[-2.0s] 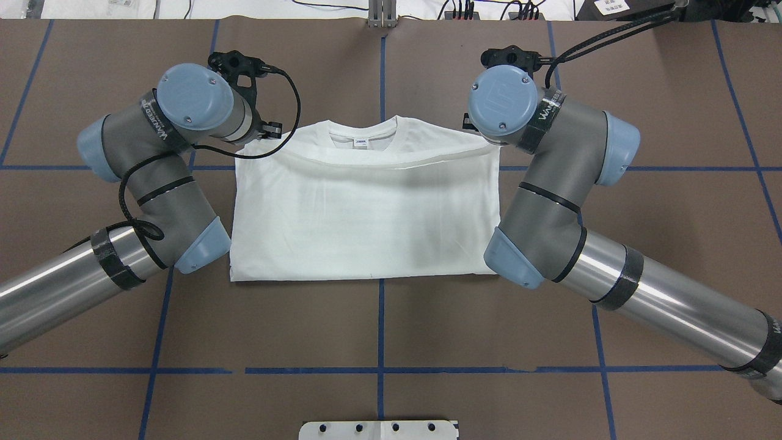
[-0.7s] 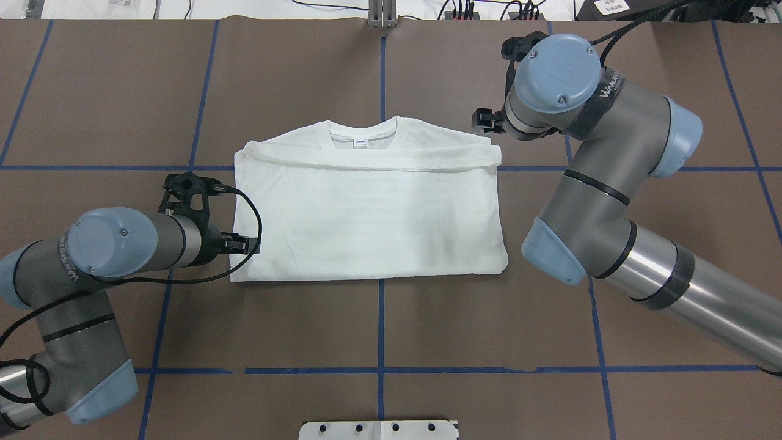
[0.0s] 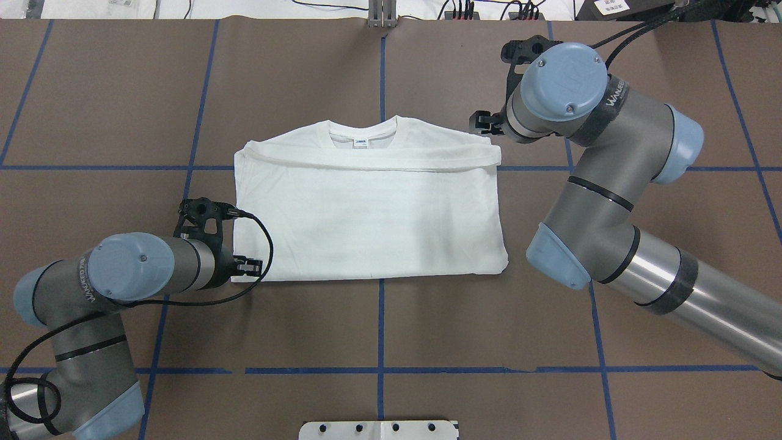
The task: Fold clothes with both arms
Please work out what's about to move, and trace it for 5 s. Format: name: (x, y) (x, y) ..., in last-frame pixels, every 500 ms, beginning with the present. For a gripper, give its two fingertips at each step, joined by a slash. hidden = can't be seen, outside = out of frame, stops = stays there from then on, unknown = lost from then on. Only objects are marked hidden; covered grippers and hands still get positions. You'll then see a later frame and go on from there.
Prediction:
white t-shirt: (368, 203) (368, 202) (337, 192) (300, 169) (275, 154) (275, 154) (275, 154) (275, 154) (275, 154) (277, 154) (327, 174)
robot's left gripper: (236, 262)/(260, 265) (243, 257)/(244, 257) (185, 187)/(186, 187) (178, 88)/(179, 88) (194, 46)/(207, 50) (175, 49)/(215, 64) (173, 50)/(214, 65) (171, 52)/(213, 66) stops
robot's right gripper: (485, 131)/(534, 133) (484, 133)/(533, 134) (482, 134)/(531, 135) (477, 135)/(526, 136) (453, 138)/(501, 142) (377, 148)/(419, 163) (344, 178)/(380, 190) (346, 193)/(374, 201) (353, 196)/(371, 201) (364, 193)/(365, 193) (422, 190)/(423, 190)

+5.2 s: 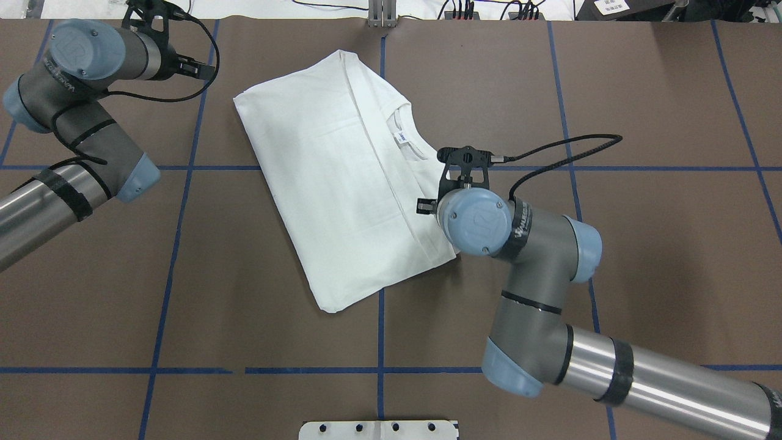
white t-shirt: (346, 181) (363, 210) stops
robot's right gripper: (443, 206)/(444, 206) (438, 274)/(439, 274) (423, 273)/(447, 276) (384, 219)/(431, 223) (375, 199)/(418, 200) (387, 205)/(429, 204) (391, 208)/(433, 207) (398, 211)/(439, 208) (412, 214)/(452, 207) (467, 220)/(509, 210) (469, 220)/(515, 208)

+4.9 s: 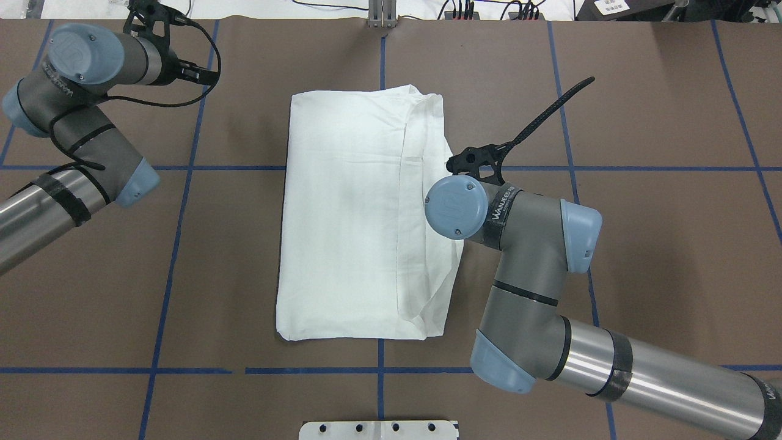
robot's right gripper: (480, 221)/(525, 210) (393, 241)/(440, 230) (375, 297)/(413, 282) (398, 300)/(412, 293) (406, 296)/(406, 296) (390, 307)/(413, 296) (393, 308)/(413, 299) (403, 303)/(403, 303) (412, 303)/(412, 303) (449, 307)/(449, 307) (467, 308)/(468, 307)

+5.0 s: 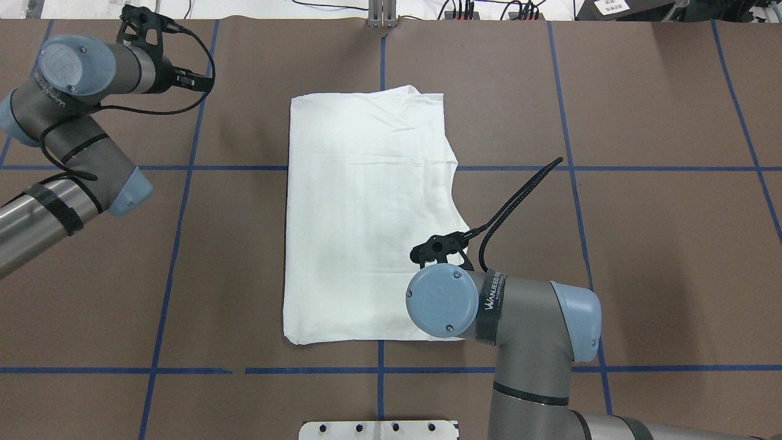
robot's left gripper: (167, 69)/(208, 82) (180, 76)/(220, 89) (196, 135)/(235, 144) (237, 257)/(282, 259) (267, 311)/(310, 311) (283, 312)/(312, 313) (287, 313)/(310, 313) (300, 311)/(301, 311) (302, 309)/(303, 309) stops
robot's right gripper: (467, 308)/(470, 307) (440, 274)/(475, 265) (449, 258)/(499, 252) (465, 253)/(514, 253) (465, 252)/(515, 252) (465, 252)/(514, 252) (467, 252)/(516, 252) (458, 265)/(503, 278) (449, 310)/(481, 334) (434, 319)/(465, 347) (421, 319)/(450, 346)

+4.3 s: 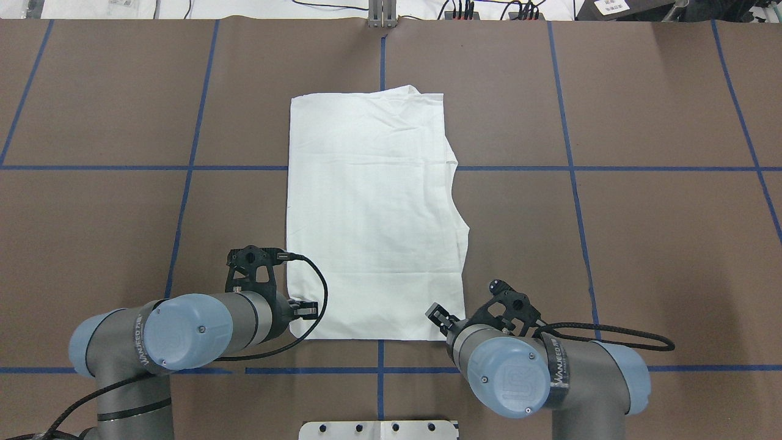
white t-shirt: (373, 218) (373, 218) (373, 218) (373, 218) (373, 219) (374, 223) (375, 231) (376, 238) (376, 237) (371, 227) (367, 220)
robot's left gripper: (302, 306)/(303, 306) (302, 304)/(303, 304) (301, 304)/(302, 304) (301, 303)/(301, 303) (303, 304)/(304, 304) (300, 310)/(301, 310) (290, 331)/(291, 331) (298, 276)/(299, 276) (304, 201)/(305, 201) (309, 158)/(310, 158) (284, 133)/(312, 138)
robot's right gripper: (439, 317)/(470, 344) (425, 319)/(454, 347) (415, 314)/(443, 341) (414, 308)/(435, 330) (424, 310)/(426, 312) (435, 322)/(437, 324) (447, 348)/(450, 350) (436, 287)/(439, 289) (427, 224)/(429, 226) (418, 191)/(420, 193) (407, 174)/(434, 188)

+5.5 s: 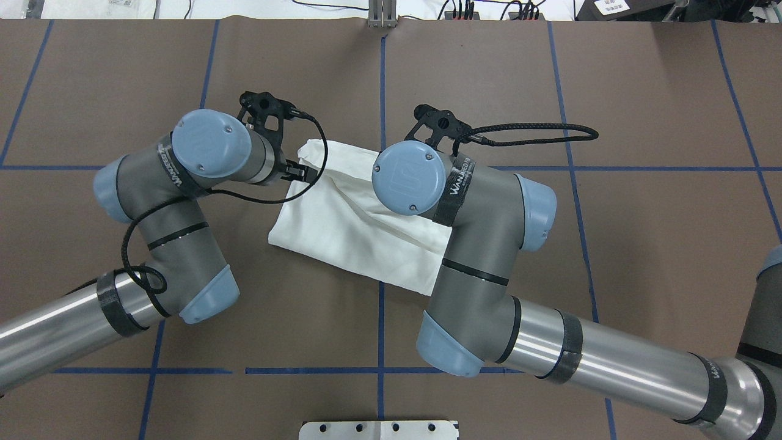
robot's left gripper: (263, 164)/(306, 176) (282, 184)/(324, 196) (287, 120)/(329, 128) (260, 62)/(301, 74) (219, 54)/(258, 72) (214, 57)/(254, 74) (210, 61)/(249, 78) (208, 63)/(247, 80) stops
robot's right gripper: (398, 169)/(441, 191) (397, 170)/(441, 192) (398, 173)/(441, 194) (386, 177)/(429, 198) (370, 184)/(409, 204) (397, 180)/(429, 194) (451, 112)/(475, 119) (412, 123)/(437, 131) (398, 152)/(422, 164) (405, 162)/(427, 174) (409, 168)/(435, 181)

